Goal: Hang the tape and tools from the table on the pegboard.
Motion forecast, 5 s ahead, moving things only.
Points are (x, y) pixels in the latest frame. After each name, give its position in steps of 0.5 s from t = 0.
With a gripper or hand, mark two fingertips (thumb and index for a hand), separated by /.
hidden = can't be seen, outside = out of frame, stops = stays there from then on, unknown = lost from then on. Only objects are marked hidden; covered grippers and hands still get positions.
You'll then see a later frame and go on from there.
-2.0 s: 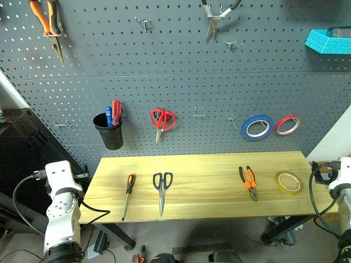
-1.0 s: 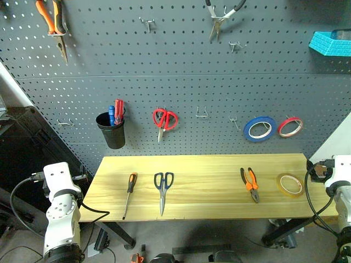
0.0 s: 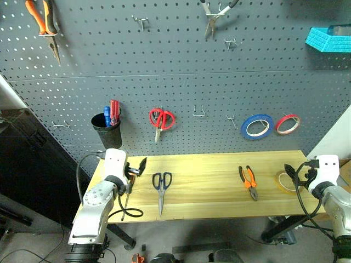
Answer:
yellow tape roll: (288, 182) (285, 165) (282, 154) (285, 153) (274, 136) (262, 115) (242, 92) (229, 92) (228, 96) (221, 96) (222, 97)
orange and black pliers: (249, 183) (247, 168) (244, 159) (246, 157) (245, 157) (244, 156) (244, 156) (243, 155) stops
blue-handled scissors: (162, 190) (156, 180) (150, 175) (149, 173) (149, 173) stops
orange and black screwdriver: (128, 194) hidden (110, 183) (110, 181) (110, 181) (109, 181) (109, 181) (108, 182) stops
left gripper: (121, 155)/(146, 157) (177, 143)/(194, 160) (189, 141)/(204, 162) (186, 145)/(200, 168) (179, 140)/(195, 161) (173, 135)/(190, 154) (173, 134)/(190, 156) (175, 122)/(191, 148) (168, 141)/(179, 167) (173, 149)/(180, 177) (174, 153)/(180, 180)
right gripper: (285, 164)/(309, 161) (273, 167)/(293, 161) (269, 161)/(288, 156) (268, 159)/(285, 156) (257, 144)/(269, 141) (241, 126)/(251, 122) (221, 106)/(230, 101) (212, 102)/(220, 95) (228, 145)/(247, 141) (230, 156)/(246, 152) (233, 156)/(244, 153)
human hand on the left: outside outside (4, 235)/(20, 240) (10, 217)/(28, 234) outside outside outside outside outside outside outside

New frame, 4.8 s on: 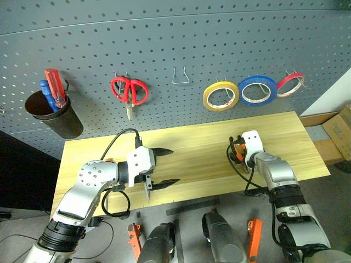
orange and black pliers: (240, 155) (241, 156) (213, 142) (189, 89) (171, 46) (171, 53) (177, 67) (181, 69) stops
blue-handled scissors: (146, 173) (146, 174) (146, 173) (145, 174) (143, 174) (143, 174) (144, 173) (145, 173) (146, 172) (147, 172) (154, 167)
left gripper: (174, 152)/(180, 179) (173, 154)/(180, 181) (143, 138)/(160, 159) (120, 122)/(145, 137) (130, 117)/(155, 131) (139, 117)/(164, 131) (143, 123)/(167, 137) (139, 155)/(161, 164) (136, 179)/(155, 182) (142, 176)/(153, 176) (150, 175)/(156, 175)
right gripper: (230, 156)/(245, 152) (236, 156)/(243, 154) (206, 145)/(216, 143) (179, 97)/(192, 96) (160, 54)/(173, 56) (161, 62)/(173, 63) (169, 95)/(186, 89) (170, 132)/(189, 118) (169, 157)/(185, 138) (175, 160)/(190, 141) (183, 154)/(198, 135)
human hand on the right: outside outside outside outside outside (328, 185)/(318, 178) (331, 202)/(320, 196) (334, 216)/(323, 210) (336, 218)/(326, 212) (337, 218)/(327, 212) (336, 216)/(327, 208)

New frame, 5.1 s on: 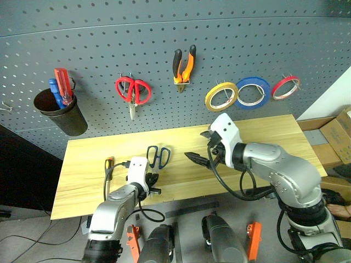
yellow tape roll: (222, 96) (222, 97) (225, 97) (227, 97) (224, 97) (223, 97) (222, 96) (228, 98) (231, 100) (235, 104) (231, 109)
orange and black pliers: (184, 68) (186, 68) (189, 68) (189, 68) (186, 68) (184, 68) (184, 68) (192, 69) (196, 73) (199, 78) (197, 84)
blue-handled scissors: (156, 165) (146, 121) (140, 108) (137, 105) (134, 100) (133, 102) (132, 101) (142, 99) (146, 101) (150, 102) (151, 107)
orange and black screwdriver: (109, 181) (109, 181) (110, 180) (111, 180) (110, 180) (108, 181) (104, 182) (111, 149) (78, 97) (48, 55) (65, 74)
left gripper: (152, 175)/(157, 175) (143, 130)/(149, 133) (140, 120)/(145, 122) (132, 128)/(142, 130) (103, 167)/(124, 169) (101, 171)/(115, 172) (100, 174)/(107, 175) (108, 145)/(116, 145) (73, 95)/(84, 95) (42, 56)/(55, 55) (63, 91)/(82, 90)
right gripper: (184, 153)/(200, 134) (196, 144)/(212, 117) (195, 132)/(212, 107) (192, 132)/(209, 108) (177, 155)/(194, 138) (164, 158)/(182, 140) (165, 155)/(182, 134) (167, 151)/(180, 120) (168, 140)/(179, 105) (168, 128)/(179, 94) (182, 137)/(196, 111)
human hand on the right: (336, 216)/(327, 207) outside outside outside (345, 198)/(339, 195) outside outside outside outside outside outside

